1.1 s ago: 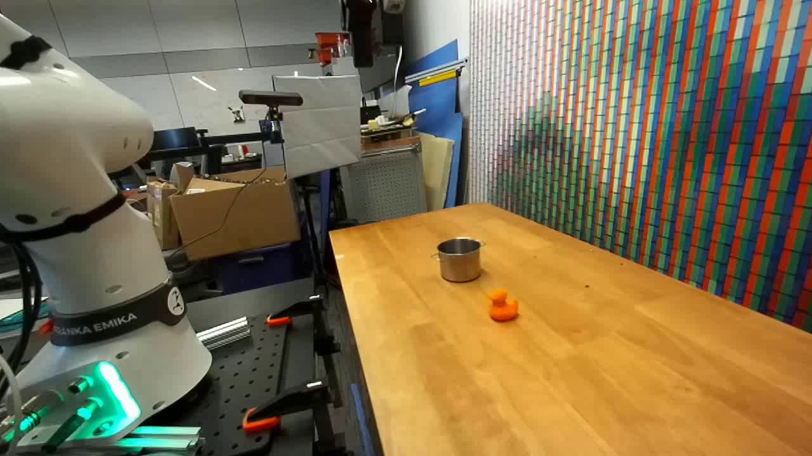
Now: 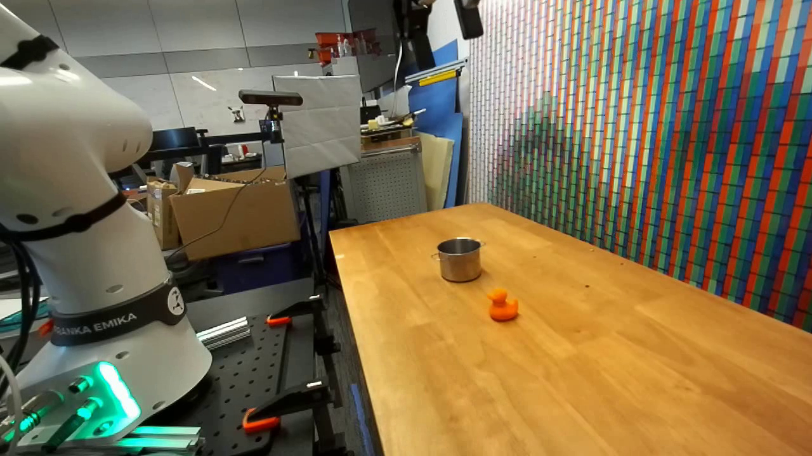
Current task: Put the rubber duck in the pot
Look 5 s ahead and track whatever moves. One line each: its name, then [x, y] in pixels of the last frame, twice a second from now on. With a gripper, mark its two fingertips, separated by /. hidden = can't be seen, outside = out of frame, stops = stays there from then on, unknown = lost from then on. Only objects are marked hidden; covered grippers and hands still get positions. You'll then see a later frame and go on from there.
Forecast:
orange rubber duck: [504, 307] [504, 307] [504, 307] [504, 307] [504, 307] [504, 307] [504, 307] [507, 306] [504, 266] [470, 218] [448, 217]
gripper: [475, 37]/[431, 68] [519, 161]/[478, 165] [510, 243]/[479, 231] [515, 273]/[487, 257] [507, 293]/[485, 274] [514, 304]/[493, 283] [511, 310]/[503, 298] [512, 315]/[508, 307] [514, 266]/[510, 260] [475, 215]/[472, 210] [451, 218]/[448, 214]

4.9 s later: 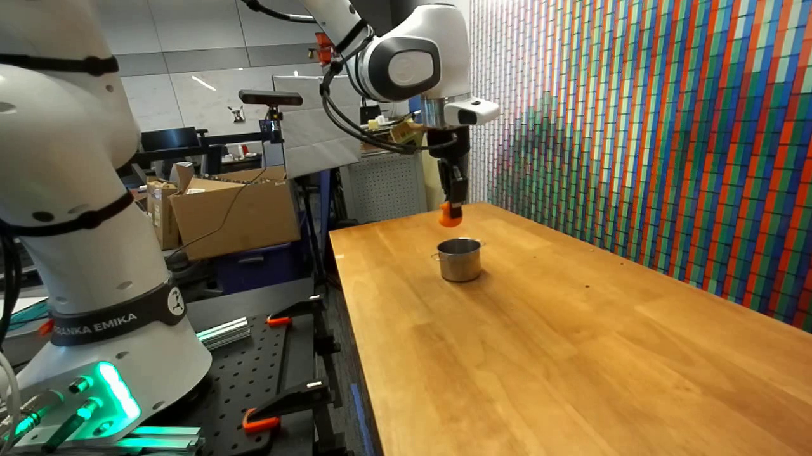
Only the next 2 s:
orange rubber duck: [450, 215] [441, 220] hidden [461, 261] [461, 261]
gripper: [457, 217]/[454, 212] [448, 221]/[445, 216] [458, 224]/[451, 215] [497, 226]/[477, 212] [499, 184]/[470, 183]

